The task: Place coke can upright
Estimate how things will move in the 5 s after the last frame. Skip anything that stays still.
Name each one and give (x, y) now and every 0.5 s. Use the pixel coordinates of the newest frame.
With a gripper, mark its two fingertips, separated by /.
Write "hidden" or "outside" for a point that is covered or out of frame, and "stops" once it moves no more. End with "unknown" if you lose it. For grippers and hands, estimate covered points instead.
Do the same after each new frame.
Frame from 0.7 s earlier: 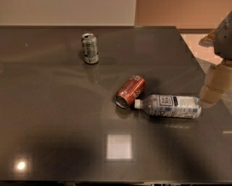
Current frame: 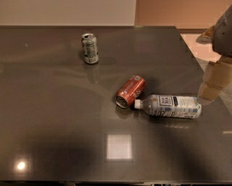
robot gripper: (197, 41)/(202, 102) (174, 34)/(185, 92) (153, 37)/(172, 88) (133, 44)/(161, 88) (120, 54)/(156, 90) (114, 60)/(153, 92) (109, 65)/(150, 93) (105, 70)/(148, 95) (102, 75)/(147, 100) (99, 81)/(145, 104) (101, 88)/(139, 108)

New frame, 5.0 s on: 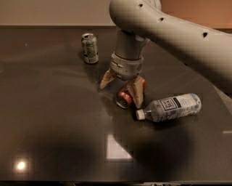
red coke can: (131, 93) (128, 88) (127, 80) (126, 70) (125, 60) (124, 62) (123, 63) (122, 65) (118, 66) (114, 68) (112, 70)
robot gripper: (101, 88)/(139, 108) (107, 89)/(130, 103) (108, 81)/(125, 93) (108, 67)/(121, 81) (108, 53)/(117, 68) (109, 51)/(116, 67) (111, 49)/(115, 65) (111, 48)/(113, 64) (109, 49)/(110, 65) (106, 50)/(107, 67) (104, 52)/(105, 69)

